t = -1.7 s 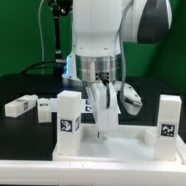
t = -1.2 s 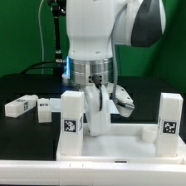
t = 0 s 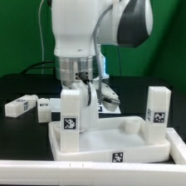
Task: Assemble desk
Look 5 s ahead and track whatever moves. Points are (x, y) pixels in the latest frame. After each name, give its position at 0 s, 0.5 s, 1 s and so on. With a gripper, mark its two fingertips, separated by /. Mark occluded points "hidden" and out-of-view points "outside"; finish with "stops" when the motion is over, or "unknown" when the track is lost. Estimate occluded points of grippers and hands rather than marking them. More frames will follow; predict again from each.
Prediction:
white desk top with two attached legs: (108, 138) (104, 135) (101, 133) (101, 131) (103, 130) (102, 128) (102, 128) (99, 129) (95, 129) (92, 130) (101, 136)
gripper: (77, 128)/(78, 129) (70, 127)/(72, 128) (65, 129)/(67, 130) (65, 130)/(68, 130) (70, 135)/(73, 135) (69, 135)/(72, 135) (83, 140)/(86, 139) (84, 140)/(86, 139) (100, 144)/(101, 142) (106, 145)/(106, 144) (116, 151)/(116, 150)

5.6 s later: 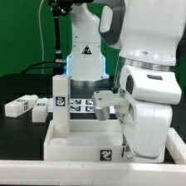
white desk top with two attached legs: (105, 140) (115, 143) (118, 144) stops
gripper: (128, 158)/(127, 156) (139, 164)/(138, 162) (141, 163)/(140, 161) (137, 151)/(133, 135) (120, 129)/(119, 113) (118, 130)/(120, 114) (84, 125)/(109, 115) (77, 122)/(111, 118) (24, 117)/(63, 113) (19, 118)/(58, 114) outside/(27, 103)

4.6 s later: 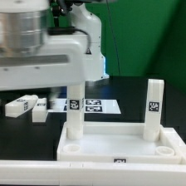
gripper: (9, 113)/(48, 109) outside/(27, 104) outside/(27, 105) (2, 108)/(33, 106) (8, 111)/(35, 110) (14, 110)/(40, 109) (20, 112)/(45, 110) (21, 114)/(45, 112) (21, 115)/(46, 114) (25, 116)/(50, 116) (31, 116)/(42, 116)

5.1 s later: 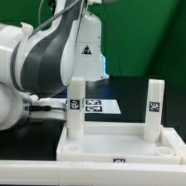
white desk leg: (39, 110) (35, 107) (32, 103) (26, 94) (19, 92) (15, 89) (14, 91) (47, 86) (61, 88) (109, 92) (144, 97)
gripper: (31, 116)/(42, 116) (26, 113)/(38, 112) (24, 104)/(36, 101) (16, 97)/(30, 94) (6, 87)/(21, 84) (2, 74)/(18, 72) outside/(10, 72) (40, 62)/(59, 60) (53, 62)/(72, 60) (121, 69)/(141, 67) (131, 72)/(150, 71)

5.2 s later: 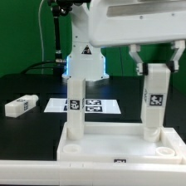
white desk leg: (155, 99) (160, 105) (163, 108) (167, 112) (169, 115) (168, 118) (169, 121) (170, 123) (167, 123) (166, 124) (166, 124)
gripper: (148, 74)/(168, 72) (152, 76)/(171, 75) (165, 80)/(184, 78) (163, 85)/(181, 84) (164, 87)/(182, 86) (163, 90)/(181, 89) (161, 96)/(179, 95) (163, 96)/(181, 95) (152, 96)/outside (149, 85)/outside (147, 91)/outside

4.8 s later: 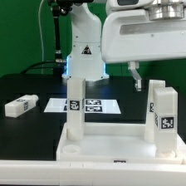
gripper: (148, 88)/outside (148, 95)/outside (150, 100)/outside (161, 102)/(179, 101) (160, 102)/(179, 101) (157, 102)/(175, 104) (158, 101)/(171, 105) (155, 101)/(176, 107) (149, 102)/outside (150, 104)/outside (151, 106)/outside

